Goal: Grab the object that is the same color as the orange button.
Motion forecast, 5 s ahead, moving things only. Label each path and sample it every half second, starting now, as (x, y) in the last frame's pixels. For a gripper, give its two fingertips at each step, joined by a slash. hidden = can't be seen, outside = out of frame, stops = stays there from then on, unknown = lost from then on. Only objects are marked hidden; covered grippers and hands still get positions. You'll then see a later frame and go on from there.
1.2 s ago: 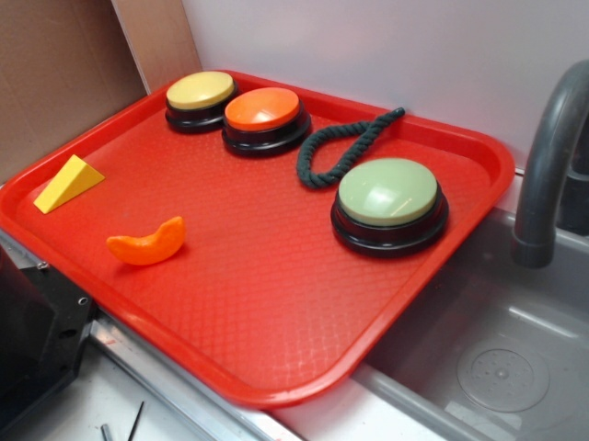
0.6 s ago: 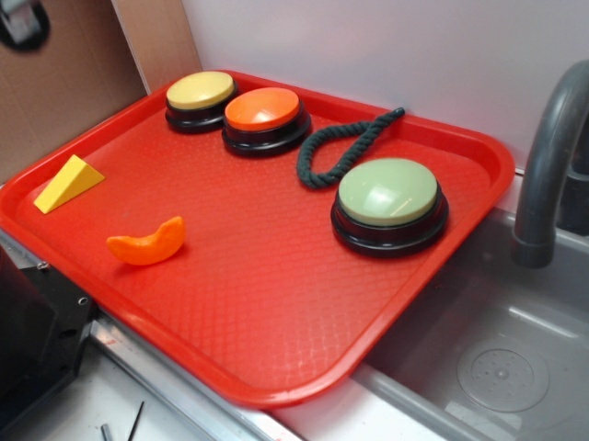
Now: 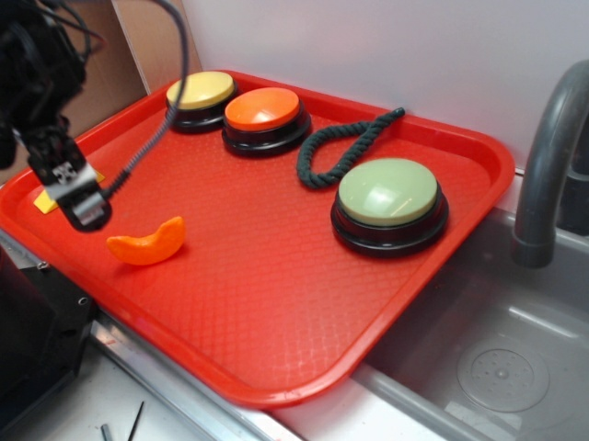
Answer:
orange toy fruit slice: (148, 245) (148, 245) (147, 246) (119, 245) (85, 237) (78, 230) stops
robot's right gripper: (79, 165)/(107, 207) (142, 217)/(154, 263) (192, 237)/(203, 289) (192, 248)/(200, 279) (172, 231)/(175, 246) (122, 190)/(142, 217) outside/(55, 207) (22, 186)/(100, 188) (23, 185)/(101, 188) (41, 183)/(117, 179) (55, 229)/(129, 218)

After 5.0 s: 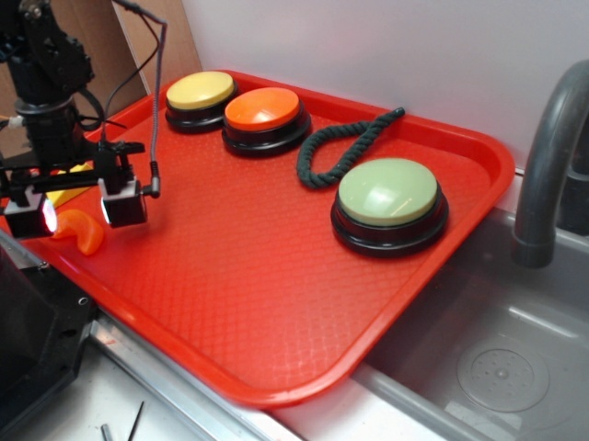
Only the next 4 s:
orange toy fruit slice: (78, 230) (85, 226) (106, 216) (121, 208) (124, 206) (131, 203) (135, 205) (121, 197) (104, 152)
robot's right gripper: (55, 229)/(129, 218) (61, 240)/(133, 229) (91, 221)/(160, 214) (104, 223)/(171, 215) (93, 219)/(159, 208) (122, 214)/(184, 205) (138, 213)/(175, 207) (132, 207)/(165, 205) (98, 124)/(130, 135)

